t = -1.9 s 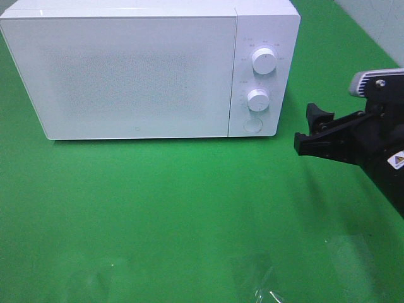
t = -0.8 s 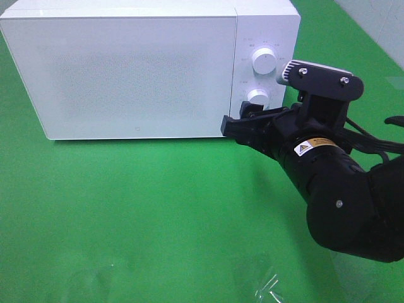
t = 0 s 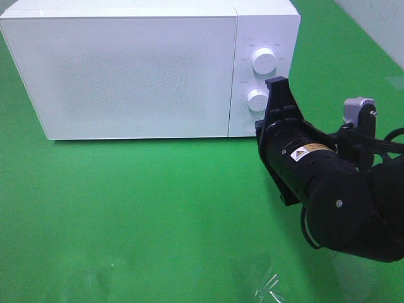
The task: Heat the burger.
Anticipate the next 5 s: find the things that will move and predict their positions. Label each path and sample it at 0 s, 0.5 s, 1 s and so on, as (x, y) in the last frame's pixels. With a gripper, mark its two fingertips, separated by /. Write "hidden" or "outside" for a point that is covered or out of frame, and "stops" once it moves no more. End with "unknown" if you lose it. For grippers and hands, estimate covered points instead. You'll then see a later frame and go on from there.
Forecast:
white microwave door: (128, 78) (128, 78) (128, 78) (128, 78) (128, 78) (128, 78) (128, 78) (128, 80) (120, 99) (83, 132) (58, 149)
right gripper: (258, 123)/(258, 128) (255, 137)/(255, 141) (258, 137)/(258, 142) (252, 130)/(252, 135) (250, 126)/(250, 130) (252, 123)/(252, 127) stops

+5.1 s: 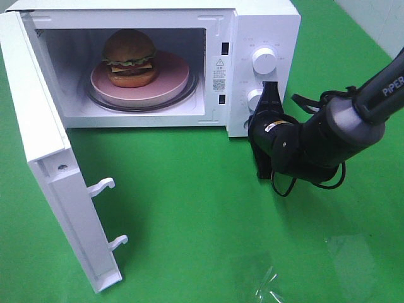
right gripper: (251, 121)/(251, 124) (254, 125)/(254, 129) (248, 128)/(247, 132) (258, 147)/(258, 155) (269, 163)/(272, 175) (283, 168)/(294, 185) (277, 179)/(282, 194) (265, 162)/(269, 182) (239, 138)/(240, 159) (209, 119)/(209, 141) (186, 106)/(187, 129)

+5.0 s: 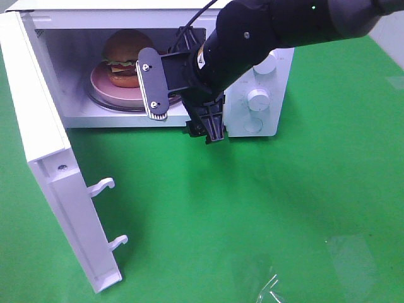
pink plate: (140, 78) (140, 78) (140, 78) (140, 78) (140, 78) (140, 78) (140, 80) (143, 83) (148, 87) (151, 91) (153, 100)
burger: (130, 59) (130, 59) (130, 59) (130, 59) (130, 59) (130, 59) (129, 61) (131, 64) (134, 67) (134, 71) (133, 80)
right gripper: (186, 106)/(187, 129) (165, 101)/(167, 124) (153, 96)/(155, 119) (143, 97)/(145, 119) (136, 101)/(138, 128) (134, 100)/(135, 116) (135, 100)/(135, 108) (139, 104)/(139, 111) (146, 108)/(146, 115) (155, 115)/(155, 121) (164, 125)/(163, 132)

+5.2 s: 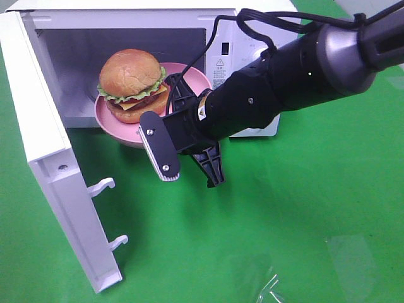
pink plate: (154, 105) (175, 116) (198, 126) (230, 132) (266, 140) (327, 141) (370, 143) (391, 150) (403, 155) hidden hidden
burger: (133, 86) (154, 94) (177, 100) (207, 102) (243, 105) (304, 101) hidden hidden hidden hidden hidden
right gripper: (169, 131)/(168, 138) (190, 143)/(189, 150) (215, 155)/(214, 162) (247, 167)/(246, 177) (279, 183)/(280, 197) (331, 186)/(332, 203) outside outside outside outside outside

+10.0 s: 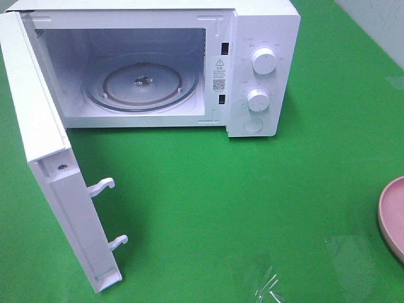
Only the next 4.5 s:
white microwave door: (53, 151) (53, 151) (53, 151) (53, 151) (53, 151) (53, 151) (53, 151) (61, 148) (94, 122) (121, 94)
left gripper: outside outside outside outside outside outside outside (30, 113)/(33, 117) (71, 101)/(74, 106) (112, 83)/(115, 87)

